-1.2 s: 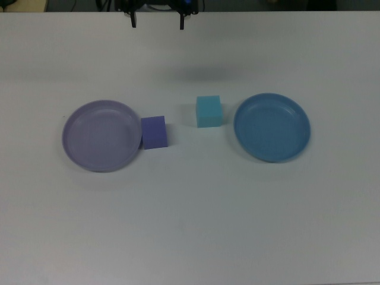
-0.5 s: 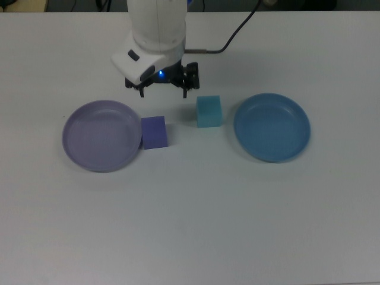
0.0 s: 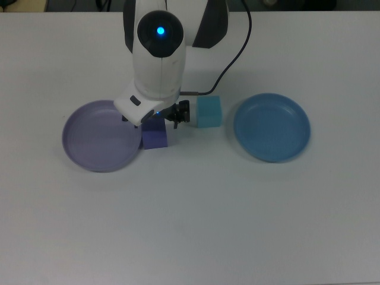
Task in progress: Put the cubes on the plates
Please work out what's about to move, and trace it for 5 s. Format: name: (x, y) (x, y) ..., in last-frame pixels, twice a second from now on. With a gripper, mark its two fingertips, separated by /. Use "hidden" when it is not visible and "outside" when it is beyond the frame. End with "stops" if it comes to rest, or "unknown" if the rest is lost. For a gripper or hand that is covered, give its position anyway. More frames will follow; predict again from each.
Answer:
purple cube: (154, 132) (154, 132) (156, 131) (133, 130) (112, 131) (109, 135) stops
light blue cube: (209, 112) (209, 112) (209, 112) (209, 112) (209, 112) (209, 112) (209, 112) (209, 112) (209, 112) (213, 109) (235, 107)
gripper: (138, 125)/(174, 126) (135, 127)/(169, 127) (143, 130)/(165, 130) (132, 123)/(154, 123) (93, 124)/(118, 126) (103, 123)/(140, 124) (174, 108)/(209, 106) (197, 96)/(231, 92) (196, 103)/(229, 99) (202, 111)/(223, 109) (219, 101)/(242, 98)

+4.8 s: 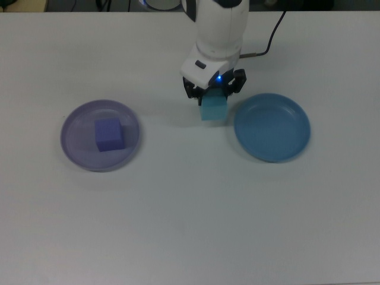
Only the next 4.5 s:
light blue cube: (214, 105) (262, 110) (264, 122) stops
gripper: (202, 103)/(224, 100) (250, 107)/(271, 103) (251, 117)/(282, 113) (220, 82)/(259, 84) (143, 51)/(184, 60) (135, 42)/(177, 50) (127, 41)/(170, 48) stops

